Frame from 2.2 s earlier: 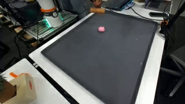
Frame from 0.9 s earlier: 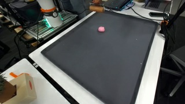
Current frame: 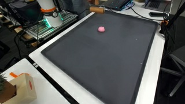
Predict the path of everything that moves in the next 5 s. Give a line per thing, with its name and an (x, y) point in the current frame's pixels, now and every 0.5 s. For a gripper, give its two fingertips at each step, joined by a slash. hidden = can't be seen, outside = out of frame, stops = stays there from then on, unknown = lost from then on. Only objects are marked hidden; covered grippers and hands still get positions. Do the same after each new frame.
wooden roller: (97, 8) (97, 8) (97, 8) (97, 8) (98, 8) (99, 11) (98, 15) (97, 19) (96, 22) (95, 25) (94, 29)
gripper: outside outside outside outside outside outside (95, 6)/(98, 2) (92, 15)/(95, 10) (92, 15)/(95, 10) (92, 17)/(95, 12) (90, 23)/(93, 18)

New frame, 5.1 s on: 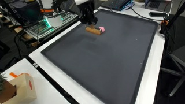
wooden roller: (93, 29) (91, 31) (92, 30) (95, 26) (100, 20) (102, 16) (103, 14) (102, 13) (102, 13) stops
gripper: (89, 25)/(92, 19) (87, 27)/(90, 21) (88, 26)/(90, 20) (90, 23)/(93, 17) (97, 15)/(99, 9) (102, 8)/(103, 4) (101, 3)/outside (101, 2)/outside (101, 2)/outside outside outside

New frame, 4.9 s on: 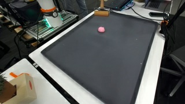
wooden roller: (102, 10) (104, 14) (105, 15) (106, 16) (107, 18) (108, 18) (109, 16) (111, 10) (110, 4) (104, 1) hidden
gripper: outside (105, 2)/(106, 3) (107, 5)/(108, 6) (108, 6)/(110, 6) (109, 6)/(110, 7) (110, 7)/(111, 8) (111, 5)/(112, 5) outside outside outside outside

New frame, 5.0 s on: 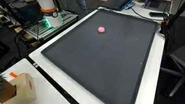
wooden roller: hidden (103, 0) (102, 7) (101, 14) (100, 20) (100, 22) (100, 24) (100, 24) (101, 25) stops
gripper: outside outside outside (103, 4)/(100, 3) (104, 10)/(101, 8) (103, 15)/(100, 12) (103, 16)/(100, 14) (103, 16)/(100, 14) (104, 17)/(101, 15) stops

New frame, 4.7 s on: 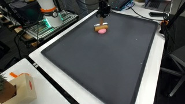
wooden roller: (101, 25) (101, 26) (102, 26) (102, 27) (103, 29) (103, 30) (102, 31) (103, 31) (103, 30) stops
gripper: (104, 18)/(102, 15) (104, 18)/(102, 16) (105, 19)/(103, 16) (105, 19)/(103, 17) (106, 21)/(104, 18) (105, 22)/(103, 19) (105, 23)/(103, 21) (106, 23)/(102, 20) (107, 22)/(103, 20) (108, 22)/(104, 19) (109, 21)/(104, 19)

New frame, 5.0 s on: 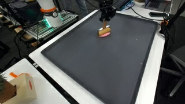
wooden roller: (104, 29) (105, 28) (105, 25) (105, 22) (104, 17) (104, 11) (104, 9) (107, 6) (109, 7) (107, 14) (103, 23)
gripper: (109, 21)/(104, 19) (109, 20)/(105, 17) (110, 17)/(106, 15) (109, 13)/(106, 11) (108, 7)/(105, 5) outside outside outside outside (105, 1)/outside (101, 15)/(103, 9)

